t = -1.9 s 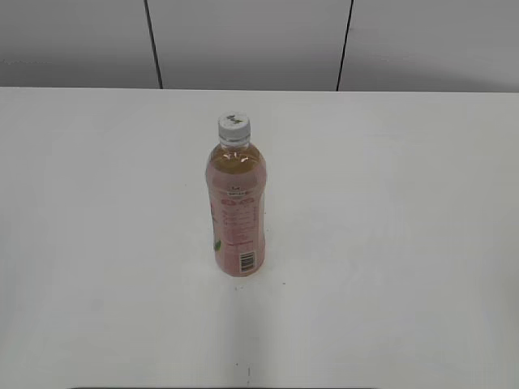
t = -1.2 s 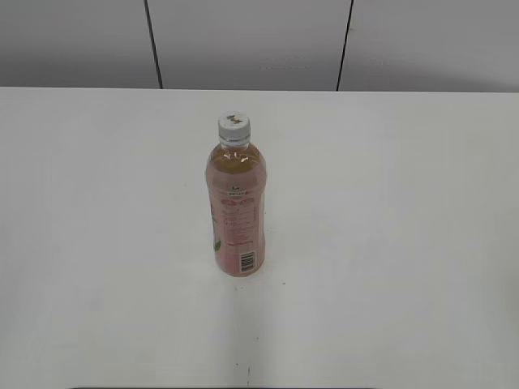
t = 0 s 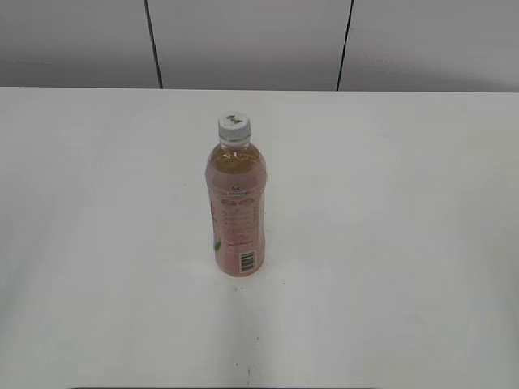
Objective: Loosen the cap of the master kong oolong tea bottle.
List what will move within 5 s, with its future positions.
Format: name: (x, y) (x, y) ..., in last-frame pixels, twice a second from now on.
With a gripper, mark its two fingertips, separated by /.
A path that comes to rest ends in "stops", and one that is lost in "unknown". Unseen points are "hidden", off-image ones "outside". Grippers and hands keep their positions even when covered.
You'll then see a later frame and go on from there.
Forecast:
robot's left gripper: outside outside (12, 119)/(42, 125) (133, 159)/(164, 184) (170, 201)/(197, 233) (188, 211)/(213, 242) (223, 195)/(246, 227) (237, 182)/(261, 211) (245, 193)/(260, 213) stops
robot's right gripper: outside outside outside (504, 177)/outside (501, 174)/outside (501, 174)/outside (501, 174)/outside (501, 174)/outside (504, 151)/outside (408, 151)/(446, 124) (335, 143)/(359, 115)

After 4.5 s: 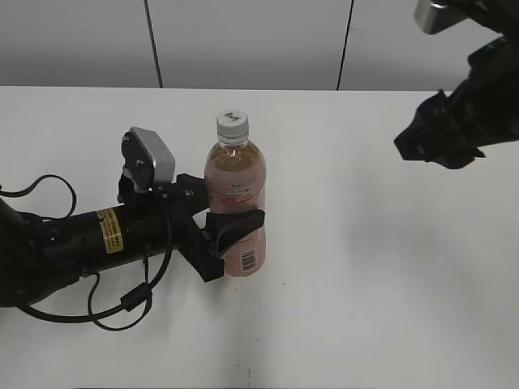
robot's right gripper: (403, 150)/(441, 123) (332, 143)/(354, 115) (253, 144)/(264, 106) (223, 124)/(242, 94) (234, 116)/(265, 108) (218, 120)/(259, 118) (211, 127)/(251, 126) (219, 131)/(244, 126) (239, 139)/(234, 117) (243, 139)/(236, 113) (198, 118)/(215, 78)

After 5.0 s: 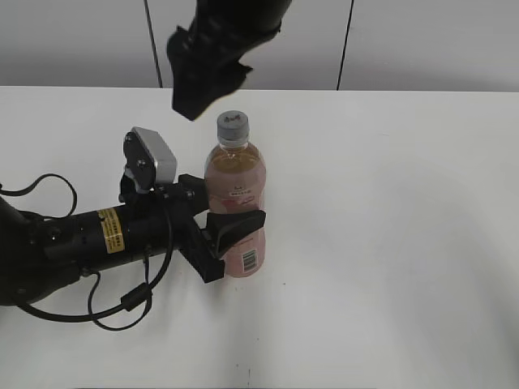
robot's right gripper: (191, 109)/(214, 70) (197, 70)/(254, 64) (207, 124)/(261, 114) (219, 125)/(244, 120) (222, 132)/(235, 116) (232, 135)/(226, 113) (221, 142)/(234, 100) (198, 111)/(255, 104) (201, 118)/(253, 115) (212, 124)/(246, 121) (220, 129)/(239, 117)

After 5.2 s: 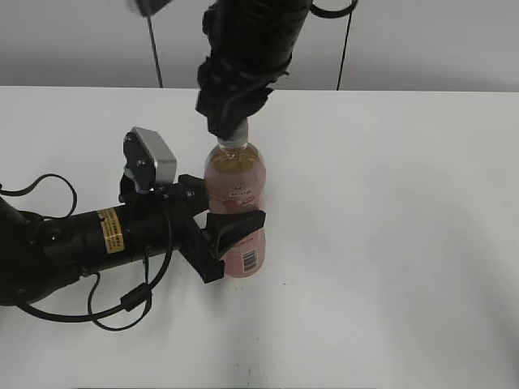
white bottle cap: (232, 126) (232, 126) (233, 126) (233, 125) (233, 125) (233, 125) (233, 125) (232, 119) (232, 110) (234, 100) (341, 115)
robot's right gripper: (225, 132)/(234, 114) (232, 134)/(227, 112) (231, 136)/(226, 111) (210, 130)/(237, 96) (198, 110)/(253, 105) (203, 121)/(252, 116) (207, 124)/(247, 120) (217, 127)/(240, 119) (227, 133)/(226, 111) (220, 109)/(220, 87) (325, 102)/(345, 94)

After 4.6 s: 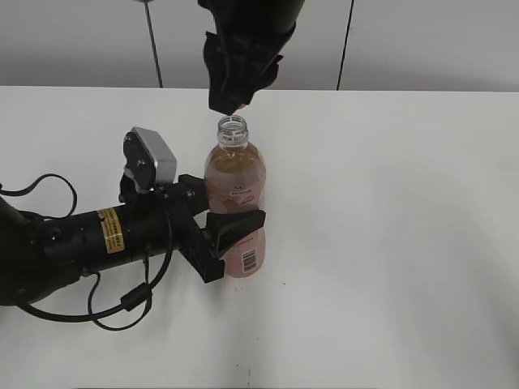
white bottle cap: (236, 97) (367, 119) (408, 236) (387, 248) (371, 258) stops
robot's left gripper: (247, 194)/(262, 215) (247, 195)/(262, 215) (247, 194)/(262, 215) (247, 194)/(262, 215) (246, 193)/(264, 218) (246, 191)/(266, 219) (247, 182)/(267, 214) (194, 207)/(214, 232) (165, 168)/(190, 195) (54, 165)/(93, 181) outside/(1, 180)
robot's right gripper: (230, 103)/(234, 81) (353, 125)/(373, 118) (390, 242)/(410, 235) (364, 254)/(383, 249) (345, 267)/(380, 257) (345, 248)/(381, 238) (348, 247)/(384, 237) (351, 240)/(388, 230) (356, 228)/(395, 219) (367, 240)/(408, 230) (418, 249)/(462, 234)

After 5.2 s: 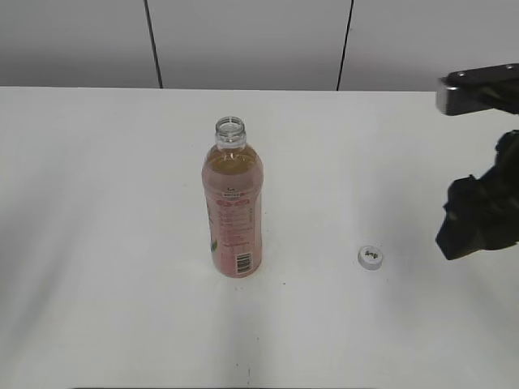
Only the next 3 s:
robot's right gripper: (446, 252)/(491, 234) outside outside stops

